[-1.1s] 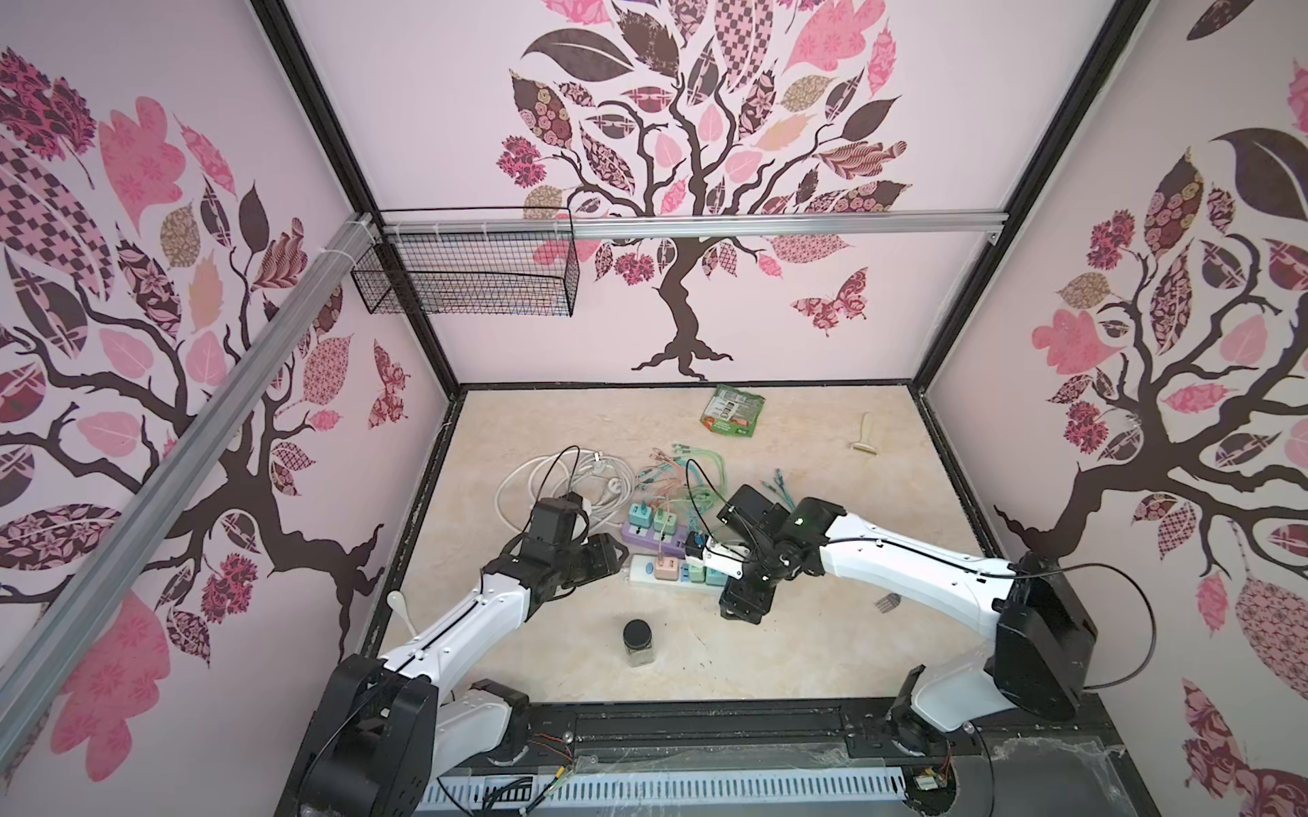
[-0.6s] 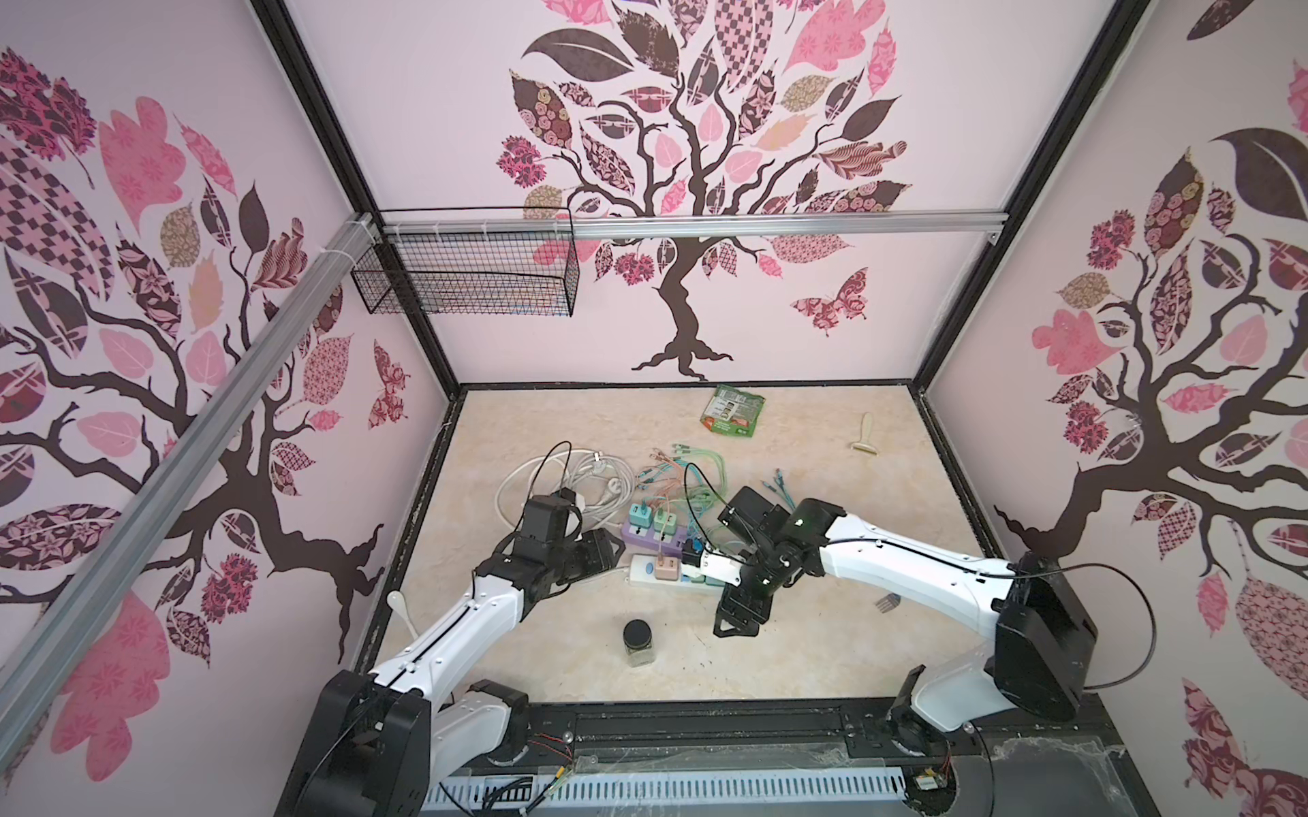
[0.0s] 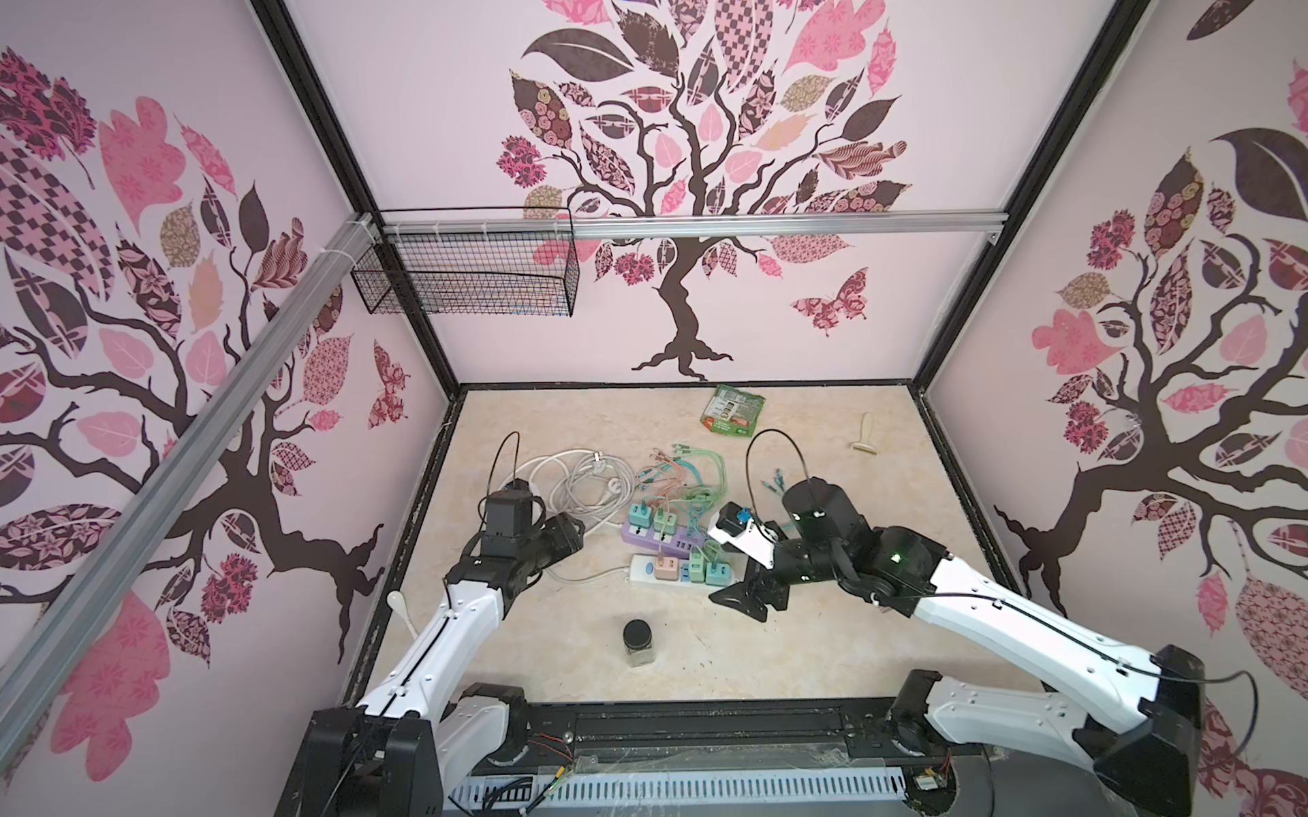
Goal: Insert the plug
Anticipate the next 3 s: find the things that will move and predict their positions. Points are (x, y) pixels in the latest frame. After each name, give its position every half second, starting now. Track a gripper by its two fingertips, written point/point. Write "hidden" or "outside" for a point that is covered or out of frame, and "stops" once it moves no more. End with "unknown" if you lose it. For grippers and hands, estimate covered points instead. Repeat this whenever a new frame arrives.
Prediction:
robot's left gripper: (559, 538)/(583, 525) (504, 498)/(537, 484) (492, 497)/(527, 485) (507, 493)/(541, 489) (505, 494)/(550, 490) stops
robot's right gripper: (711, 597)/(724, 548) (781, 493)/(831, 472) (835, 496)/(889, 499) (842, 493)/(893, 500) (840, 484)/(889, 490) stops

